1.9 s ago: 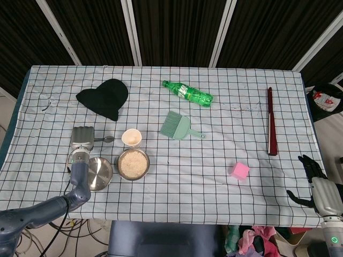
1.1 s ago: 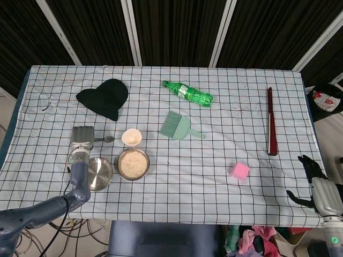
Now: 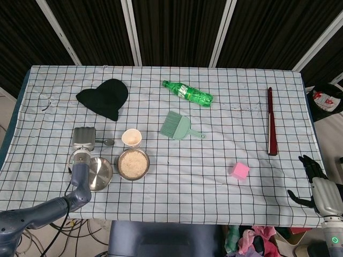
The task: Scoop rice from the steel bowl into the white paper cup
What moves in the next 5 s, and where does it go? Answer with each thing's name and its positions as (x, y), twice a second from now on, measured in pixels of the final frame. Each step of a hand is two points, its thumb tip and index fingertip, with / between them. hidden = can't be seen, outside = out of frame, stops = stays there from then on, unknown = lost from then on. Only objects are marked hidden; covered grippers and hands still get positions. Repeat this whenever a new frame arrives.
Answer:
metal spoon: (98, 141) (99, 138) (104, 140) (113, 144) (118, 148) (121, 152) (124, 154) (124, 155) (127, 157) (129, 160) (128, 161)
left robot hand: (94, 137)/(92, 140) (96, 132)/(93, 137) (102, 129)/(98, 136) (116, 133)/(111, 140) (122, 137)/(115, 144) (125, 140)/(118, 147) (128, 142)/(120, 146) (128, 143)/(119, 147) (131, 146)/(121, 151) (132, 150)/(122, 154) (130, 151)/(122, 156)

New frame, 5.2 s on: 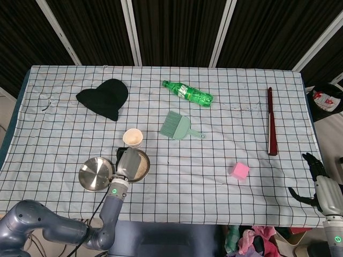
metal spoon: (128, 161) (127, 162) (127, 162) (128, 161) (125, 162) (125, 161) (125, 161) (122, 157) (121, 153) (118, 140) (114, 131)
left robot hand: (129, 151)/(121, 156) (128, 151)/(120, 156) (129, 152)/(121, 156) (130, 150)/(122, 156) (128, 152)/(120, 157) (126, 151)/(119, 157) (124, 150)/(119, 156) (122, 146)/(117, 153) (121, 141)/(115, 149) (116, 127)/(111, 136) (110, 120)/(107, 128)

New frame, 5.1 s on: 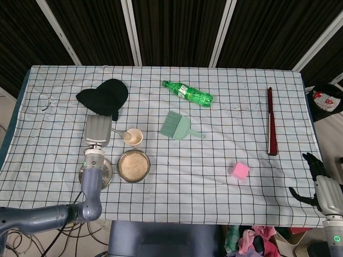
metal spoon: (113, 130) (118, 128) (123, 128) (131, 129) (134, 130) (132, 129) (128, 128) (114, 136) (96, 146) (85, 163) (88, 167)
left robot hand: (109, 119)/(107, 126) (117, 117)/(113, 125) (127, 116)/(120, 123) (139, 120)/(129, 123) (146, 125)/(134, 124) (143, 124)/(131, 123) (137, 121)/(126, 121) (119, 126)/(111, 130) (98, 132)/(94, 141) (87, 149)/(82, 158) (87, 154)/(83, 162)

